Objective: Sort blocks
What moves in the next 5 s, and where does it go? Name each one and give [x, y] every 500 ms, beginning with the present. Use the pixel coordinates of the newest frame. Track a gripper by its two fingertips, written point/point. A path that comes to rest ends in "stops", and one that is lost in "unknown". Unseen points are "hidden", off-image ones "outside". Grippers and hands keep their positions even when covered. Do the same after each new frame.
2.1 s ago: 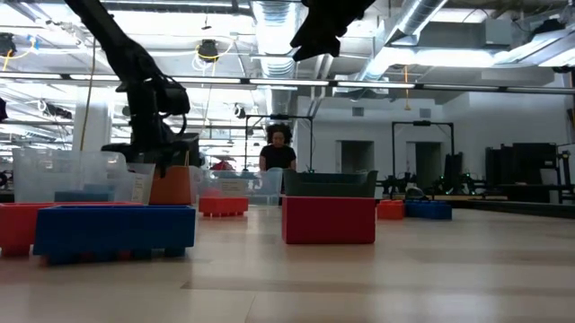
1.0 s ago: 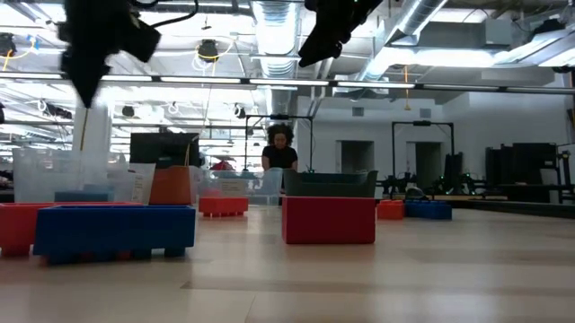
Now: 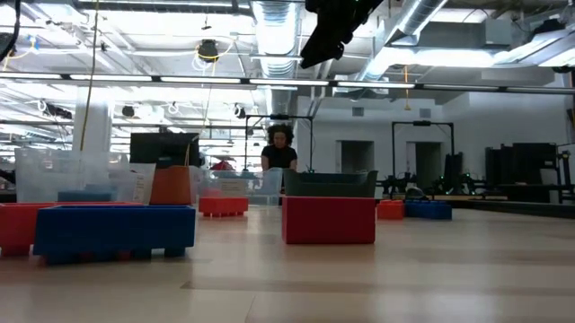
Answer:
small red block: hidden hidden hidden hidden hidden hidden [172, 94] [222, 83] [251, 106] [246, 156] [242, 196]
robot's left gripper: outside outside outside outside outside outside [48, 126]/[39, 113] [261, 59]/[270, 47] [251, 127]/[260, 123] [239, 181]/[250, 179] [234, 163]/[250, 161]
robot's right gripper: [303, 57]/[303, 67] [303, 57]/[304, 67] [302, 57]/[304, 68] [303, 58]/[305, 69] [302, 57]/[304, 68] [302, 58]/[304, 68] [293, 48]/[292, 56] [304, 61]/[300, 64] [310, 66]/[310, 68] [327, 71]/[327, 77] [378, 129]/[377, 140]

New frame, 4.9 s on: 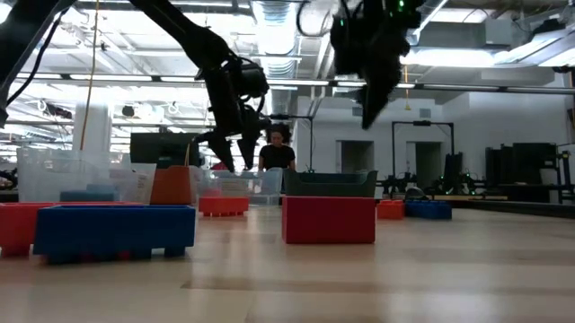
dark blue block: [428, 210] [428, 210] [427, 210] [422, 210] [420, 210] [420, 210] [421, 210] [416, 198] [367, 139] hidden hidden
robot's left gripper: [233, 169]/[249, 167] [253, 110]/[263, 107] [254, 55]/[261, 47] [250, 55]/[259, 46] [241, 62]/[250, 53] [236, 76]/[244, 69] [237, 75]/[245, 68] [239, 74]/[246, 68] [260, 65]/[258, 49] [295, 25]/[295, 1] [302, 16]/outside
robot's right gripper: [369, 118]/[365, 129] [400, 172]/[411, 179] [417, 184]/[432, 184] [420, 206]/[434, 206] [413, 181]/[428, 183] [408, 194]/[425, 195] [402, 204]/[420, 205] [417, 217]/[429, 216] [371, 160]/[376, 163] [324, 14]/[326, 23] outside

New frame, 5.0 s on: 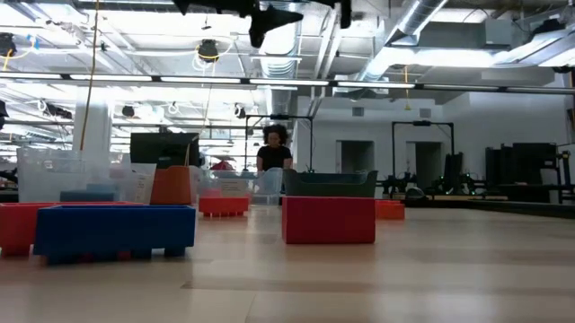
dark blue block: hidden hidden hidden [178, 186] [271, 199] [295, 202] [295, 202] [289, 201] [256, 83] [242, 46] [240, 44]
robot's left gripper: [302, 16]/outside [304, 8]/outside [268, 17]/[269, 3] [108, 123]/[111, 118] [101, 136]/[106, 131] [145, 80]/[150, 73] [149, 85]/[154, 78] [157, 78]/[157, 69] [188, 63]/[183, 52] [220, 67]/[216, 58] [239, 54]/[232, 44]
robot's right gripper: outside outside outside/[299, 15] [307, 53]/[316, 70] [305, 61]/[314, 79] [294, 150]/[310, 160] [289, 184]/[302, 186] [293, 199]/[299, 199] [269, 85]/[270, 87] [255, 48]/[255, 50] [253, 45]/[254, 48]

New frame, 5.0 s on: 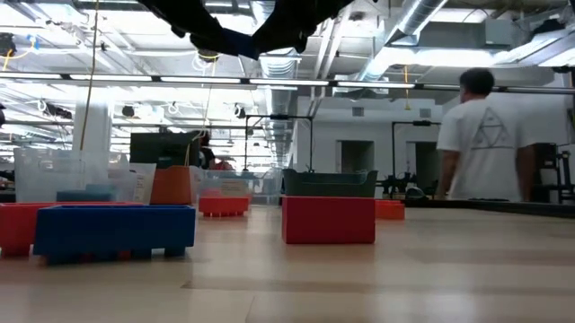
dark blue block: [240, 44] [239, 42] [158, 86] [90, 139] [64, 176] [49, 198] stops
robot's left gripper: [239, 54]/[232, 44] [241, 48]/[239, 46] [191, 75]/[190, 70] [58, 152]/[57, 153] [66, 152]/[66, 152] [155, 114]/[161, 103] [217, 170]/[235, 167] [209, 181]/[226, 182] [213, 185]/[243, 184] [209, 200]/[239, 200] [205, 209]/[217, 210]
robot's right gripper: [253, 45]/[254, 48] [250, 39]/[251, 43] [271, 60]/[277, 75] [304, 106]/[314, 118] [324, 115]/[333, 126] [342, 140]/[353, 149] [356, 134]/[361, 141] [356, 98]/[362, 107] [354, 93]/[359, 102] stops

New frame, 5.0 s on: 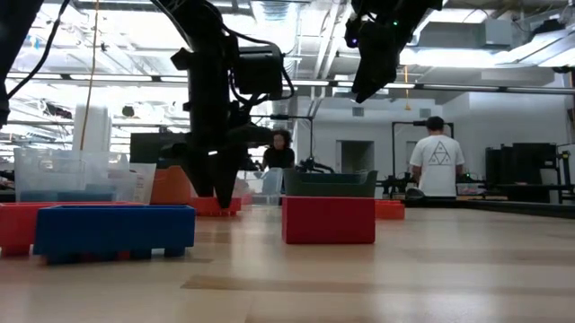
red studded block: [216, 206] [228, 182] [237, 145] [238, 162] [242, 176] [247, 188] [251, 198] stops
orange-red block: [388, 210] [388, 210] [388, 210] [388, 210] [388, 210] [388, 210] [388, 210] [387, 209] [357, 143] [321, 61] [304, 9]
robot's left gripper: [205, 209]/[217, 210] [220, 189]/[233, 187] [237, 139]/[249, 136] [236, 152]/[248, 150] [234, 165]/[254, 159] [250, 127]/[265, 118] [235, 94]/[248, 84] [226, 92]/[237, 84] [258, 73]/[265, 55] [278, 48]/[286, 27] [297, 40]/[303, 21]
robot's right gripper: [352, 93]/[357, 101] [353, 93]/[357, 102] [350, 89]/[354, 98] [348, 80]/[352, 93] [368, 115]/[373, 126] [360, 161]/[370, 166] [362, 215]/[375, 216] [368, 220]/[374, 219] [307, 89]/[309, 94] [305, 37]/[304, 45] outside/[298, 6]

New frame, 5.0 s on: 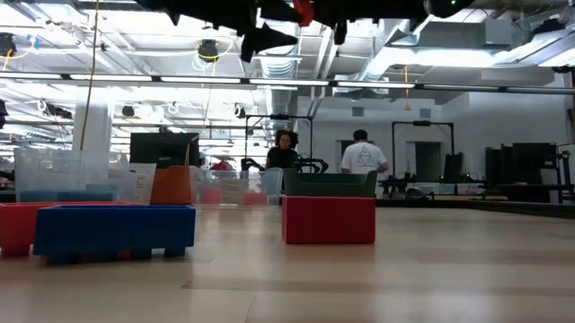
orange-red block: [304, 9] [304, 4] [301, 1] [304, 2] [287, 37] [238, 147] [217, 190] [214, 196] stops
robot's left gripper: [297, 40]/[303, 21] [301, 29]/[307, 12] [305, 15]/outside [307, 10]/outside [292, 50]/[295, 38] [230, 167]/[237, 163] [218, 172]/[230, 168] [228, 120]/[238, 113] [232, 100]/[240, 90] [233, 100]/[240, 89] [230, 103]/[237, 93]
robot's right gripper: outside/[298, 6] outside/[297, 1] outside outside [310, 5]/[312, 25] [331, 51]/[342, 68] [346, 33]/[350, 53] [329, 77]/[319, 101] [331, 127]/[319, 147] [342, 171]/[334, 177] [362, 226]/[348, 219]

